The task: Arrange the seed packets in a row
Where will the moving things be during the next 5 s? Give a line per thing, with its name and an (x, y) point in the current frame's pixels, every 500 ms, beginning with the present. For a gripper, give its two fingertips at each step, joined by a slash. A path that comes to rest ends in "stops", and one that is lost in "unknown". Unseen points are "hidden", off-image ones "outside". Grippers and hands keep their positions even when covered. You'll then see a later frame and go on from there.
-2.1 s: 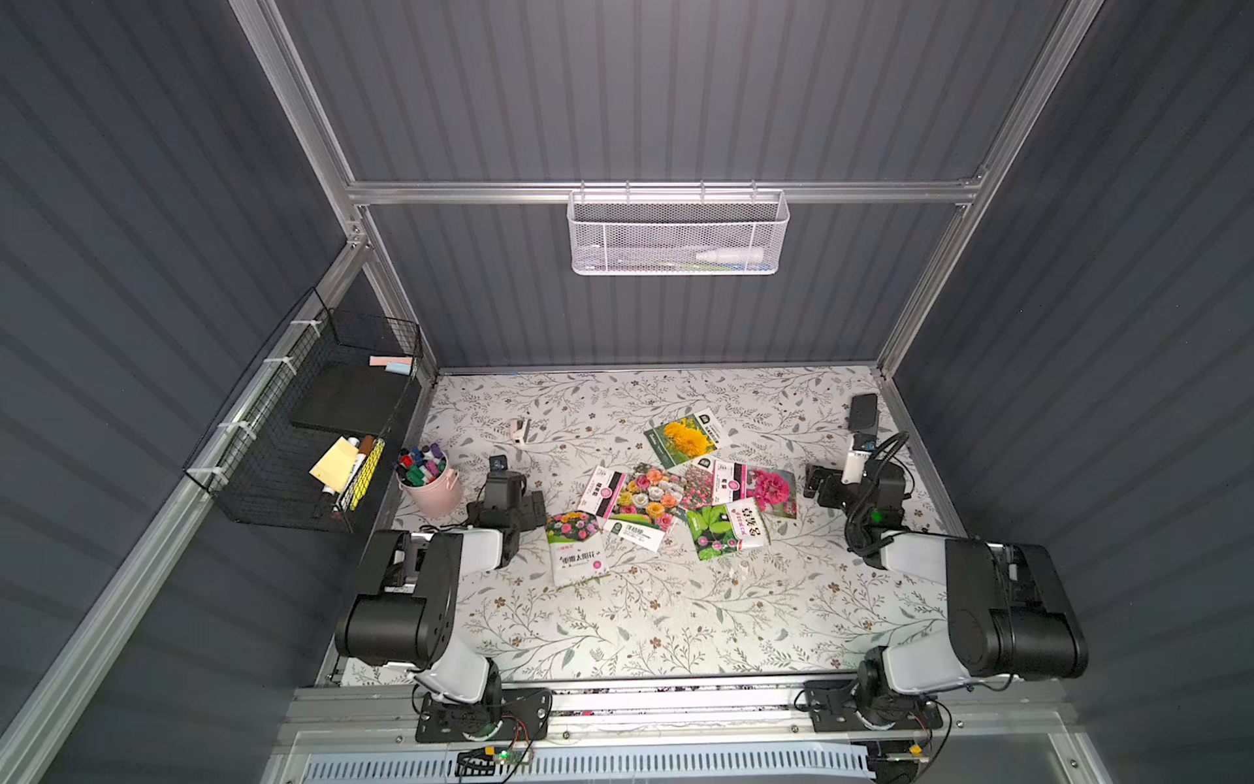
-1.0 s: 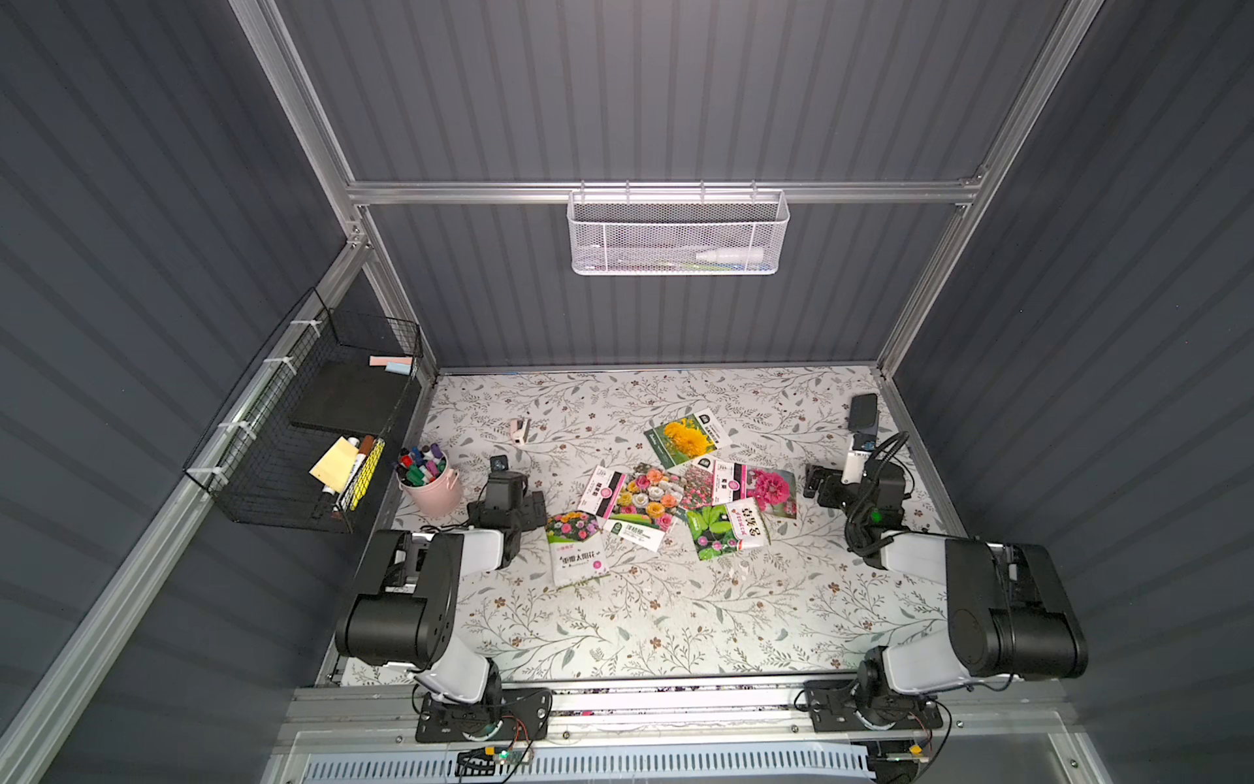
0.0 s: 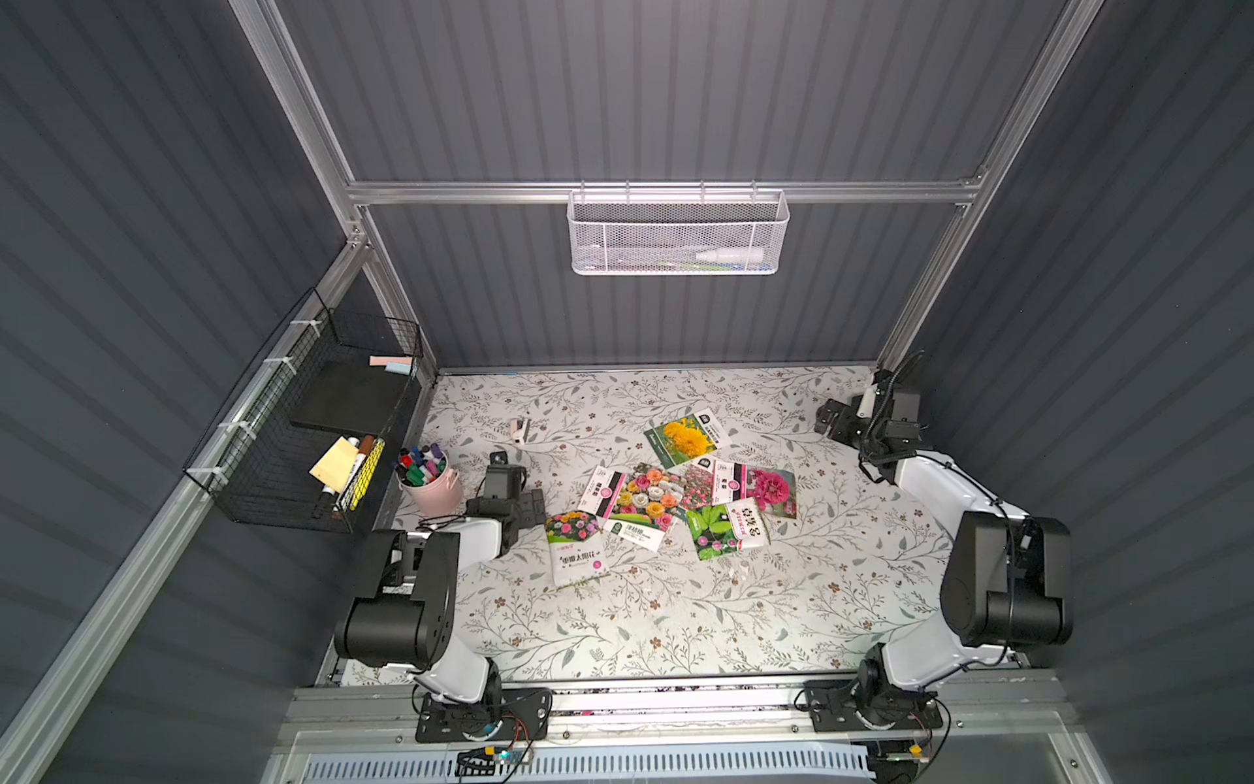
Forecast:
white seed packet with multicolored blooms: (576, 549) (576, 549) (576, 549) (576, 549) (582, 546) (593, 544) (594, 547) (600, 546) (610, 535) (614, 529) (609, 539)
orange mixed flower seed packet: (645, 506) (645, 506) (645, 506) (645, 506) (643, 507) (641, 510) (641, 510) (648, 514) (662, 508) stops
robot's left gripper: (487, 513)/(534, 506) (476, 577)/(529, 567) (521, 577)/(563, 553) (532, 557)/(569, 530) (548, 548)/(579, 518) (573, 545)/(593, 522) (581, 547)/(584, 544) (581, 547)/(583, 546) (597, 527)/(599, 526) (601, 525)/(602, 523) (586, 544)/(602, 530)
robot's right gripper: (817, 412)/(858, 428) (744, 452)/(780, 464) (668, 517)/(704, 518) (620, 522)/(656, 524) (603, 521)/(631, 530) (596, 521)/(620, 531) (595, 521)/(619, 531) (613, 529)/(641, 540) (622, 529)/(647, 541) (612, 510)/(625, 521) (613, 511)/(614, 512)

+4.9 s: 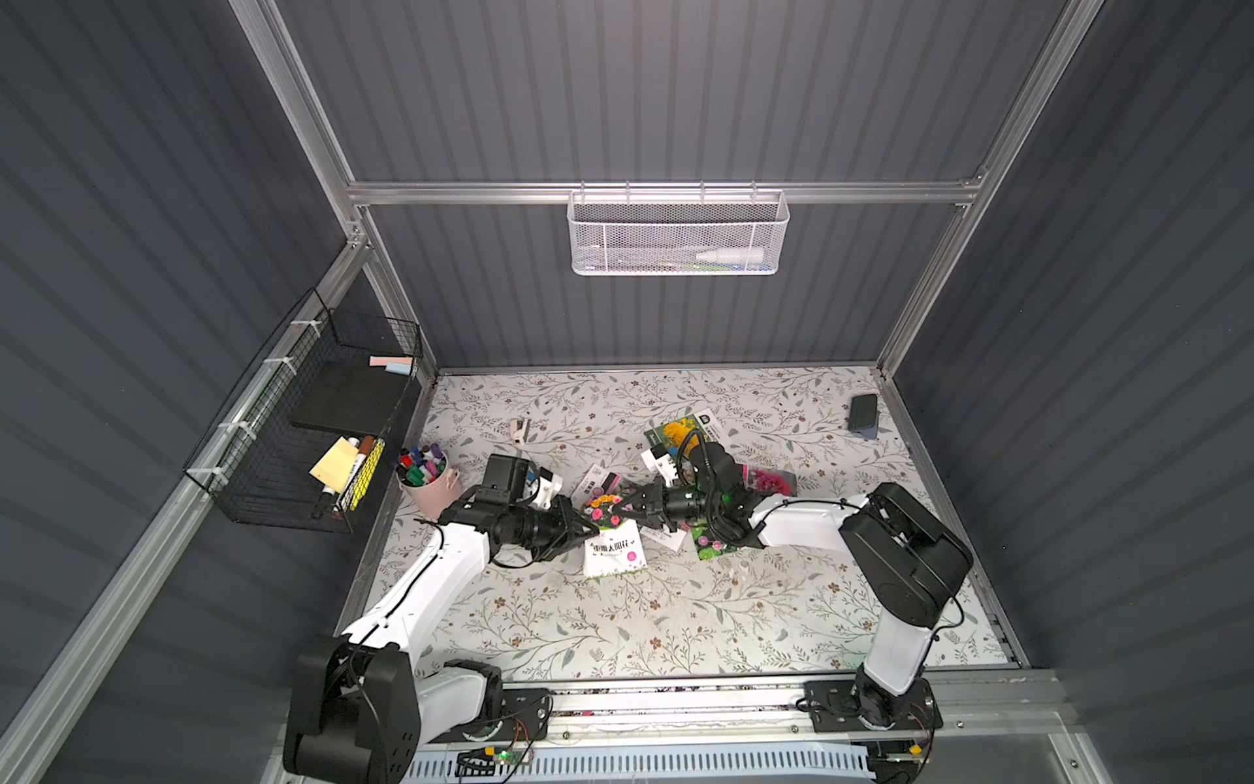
white seed packet with multicolored blooms: (611, 535) (598, 553) (517, 568) (500, 568) stops
pink and purple flower seed packet: (613, 498) (609, 498) (609, 498) (609, 498) (609, 498) (609, 498) (609, 498) (616, 498) (623, 495) (616, 489) (610, 446)
robot's left gripper: (595, 536)/(599, 532) (518, 559)/(569, 538) (439, 577)/(501, 563) (445, 581)/(505, 566) (466, 580)/(523, 561) (538, 545)/(579, 517) (557, 523)/(596, 500) (579, 495)/(612, 475) (600, 487)/(606, 483) (586, 476)/(587, 475) (590, 445)/(592, 445)
robot's right gripper: (613, 510)/(614, 511) (600, 526)/(601, 527) (527, 543)/(528, 544) (503, 537)/(521, 547) (541, 532)/(573, 544) (624, 460)/(658, 473) (620, 474)/(652, 486) (617, 470)/(645, 485) (616, 465)/(641, 481) (634, 474)/(661, 491) (613, 476)/(632, 503)

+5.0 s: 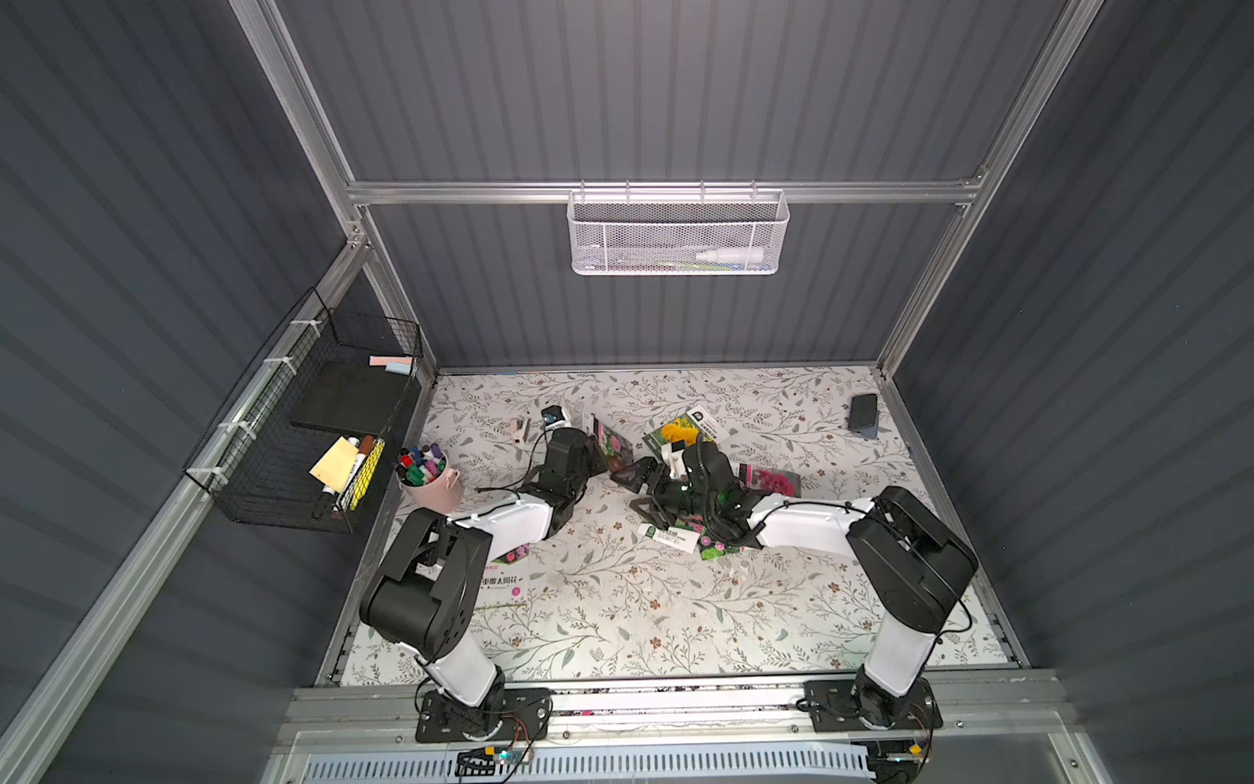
pink and purple flower seed packet: (609, 443) (604, 425) (600, 431) (604, 439) (619, 466) (594, 521) (563, 556) (562, 566) (557, 558) stops
robot's left gripper: (591, 442)/(593, 442) (586, 427)/(587, 426) (584, 439)/(585, 438) (579, 454)/(581, 454) (530, 482)/(583, 470) (501, 534)/(558, 543) (493, 539)/(548, 552) (486, 542)/(543, 551) (487, 544)/(544, 550) (487, 544)/(544, 550) (500, 549)/(555, 551)
robot's right gripper: (612, 476)/(630, 503) (625, 458)/(628, 487) (608, 442)/(604, 460) (615, 455)/(615, 457) (636, 460)/(636, 461) (604, 541)/(605, 541) (575, 545)/(576, 546) (576, 548)/(577, 548) (573, 539)/(574, 540) (552, 533)/(575, 540) (583, 533)/(618, 539)

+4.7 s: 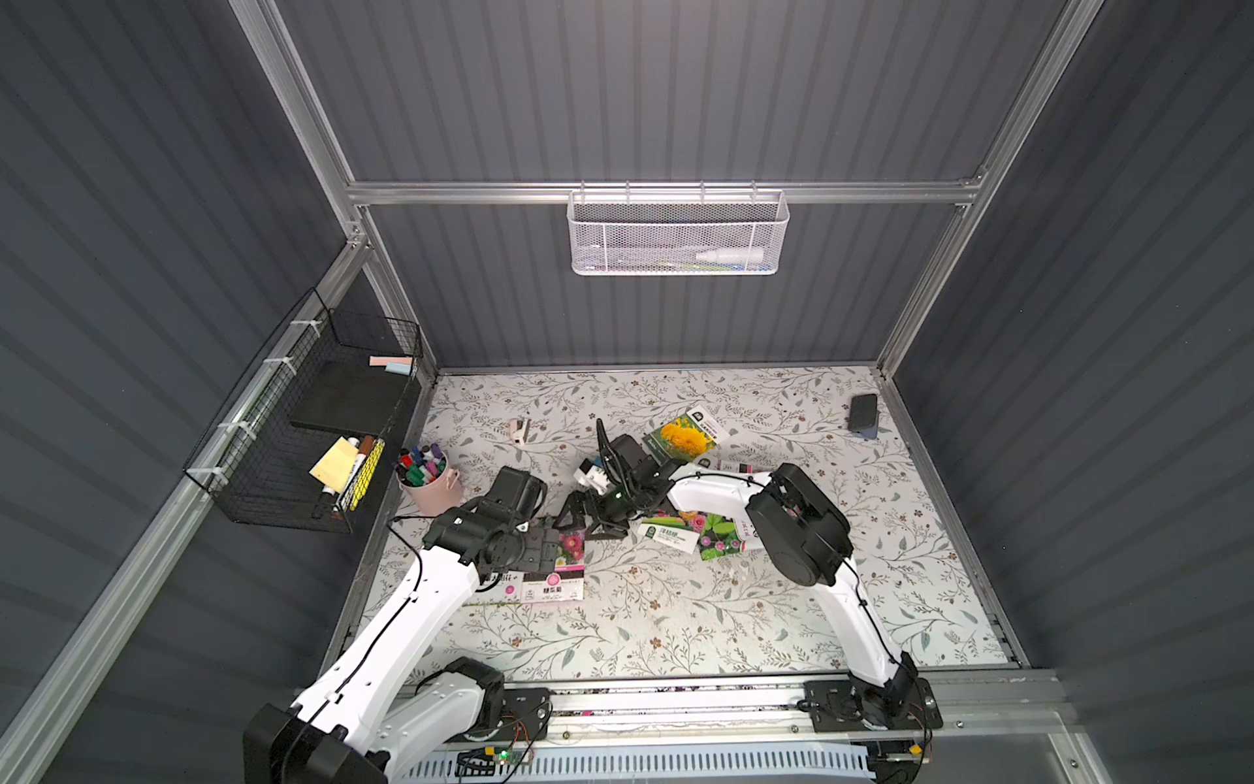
orange mixed flower seed packet: (678, 510) (678, 510) (678, 506) (678, 492) (682, 483) (688, 481) (692, 482) (644, 530) (627, 541) (619, 546) (617, 552)
green leaf seed packet: (731, 529) (731, 529) (727, 526) (714, 515) (707, 508) stops
robot's left gripper: (489, 546)/(545, 552) (524, 548)/(576, 546) (607, 505)/(647, 501) (639, 488)/(672, 481) (656, 494)/(676, 483) (655, 496)/(677, 483) (618, 512)/(659, 504) (555, 536)/(604, 545) (531, 553)/(582, 565) stops
robot's right gripper: (552, 530)/(583, 538) (629, 517)/(665, 528) (684, 507)/(717, 528) (680, 491)/(704, 513) (681, 487)/(694, 504) (696, 501)/(697, 502) (699, 495)/(700, 496) (652, 547)/(653, 548) (633, 561)/(634, 562) (631, 566)/(632, 567) (630, 571)/(631, 572)

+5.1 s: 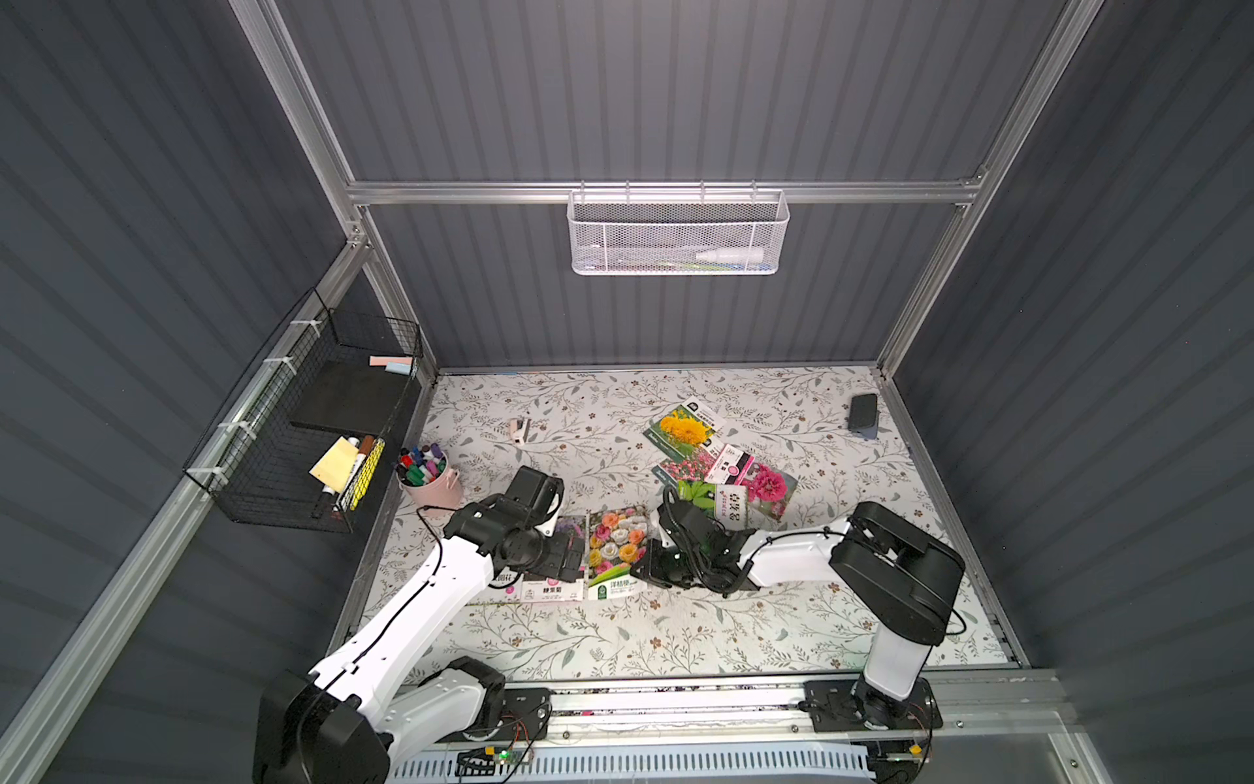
green leaf seed packet: (709, 506) (709, 506) (709, 506) (709, 506) (709, 506) (705, 503) (704, 506) (717, 492) (750, 457) stops
robot's left gripper: (526, 551)/(577, 563) (526, 551)/(577, 563) (526, 551)/(577, 563) (577, 515)/(622, 521) (646, 476)/(680, 474) (667, 490)/(701, 486) (677, 497)/(703, 490) (670, 497)/(705, 486) (674, 474)/(703, 443) (707, 476)/(729, 451) (714, 457)/(717, 453)
robot's right gripper: (630, 572)/(632, 573) (619, 567)/(637, 574) (618, 562)/(659, 573) (709, 511)/(747, 532) (726, 510)/(757, 538) (711, 486)/(735, 514) (713, 488)/(729, 508) (728, 501)/(729, 502) (765, 454)/(766, 455) (747, 456)/(748, 457) (752, 454)/(753, 455)

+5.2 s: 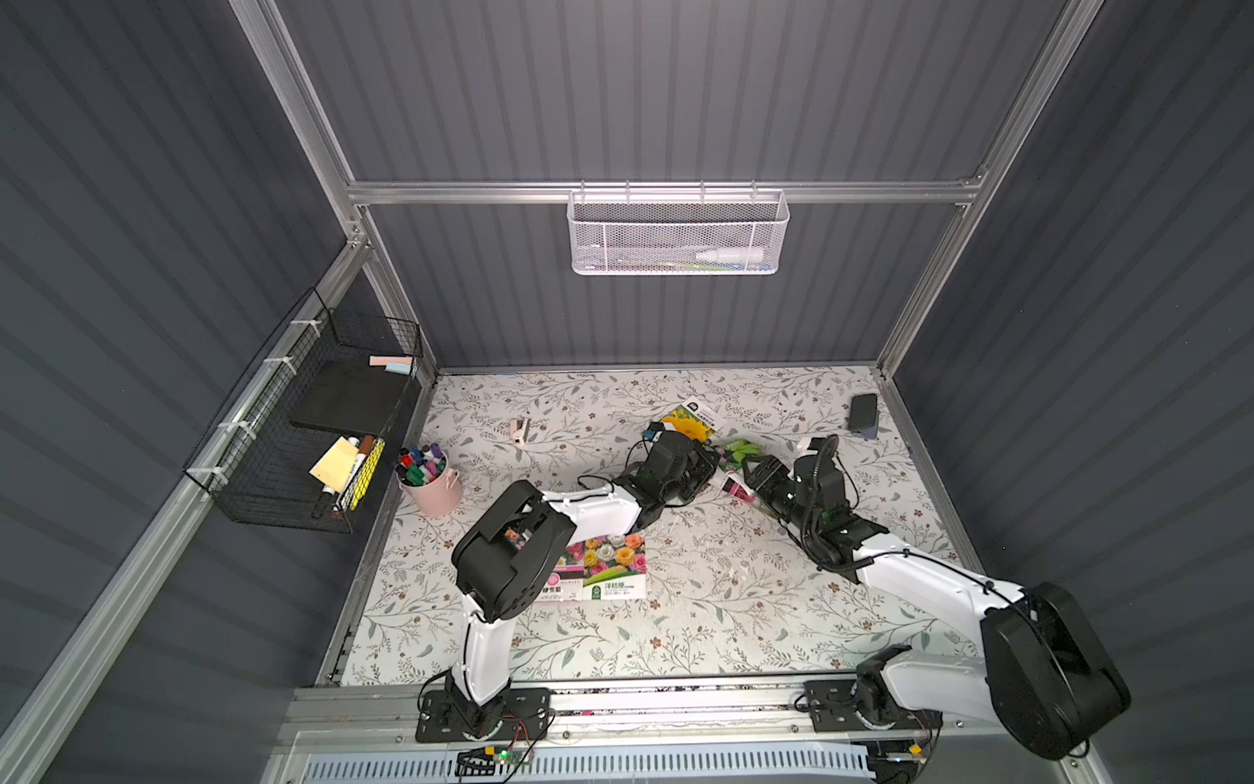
green leaf seed packet: (749, 465) (743, 487) (738, 508) (734, 502) (723, 511) (696, 547) (678, 545) stops
robot's left gripper: (718, 457)/(719, 456) (724, 445)/(724, 444) (730, 469)/(731, 468) (718, 464)/(719, 463) (663, 506)/(692, 477) (558, 554)/(607, 559) (541, 550)/(591, 561) (540, 549)/(590, 560) (541, 549)/(591, 559) (565, 527)/(613, 535) (668, 464)/(708, 465)
robot's right gripper: (744, 458)/(760, 476) (763, 465)/(789, 489) (737, 497)/(748, 521) (740, 498)/(741, 505) (741, 511)/(742, 512) (706, 548)/(707, 548) (689, 546)/(690, 547) (683, 549)/(684, 549) (673, 544)/(703, 551) (710, 507)/(749, 519) (776, 478)/(805, 510)

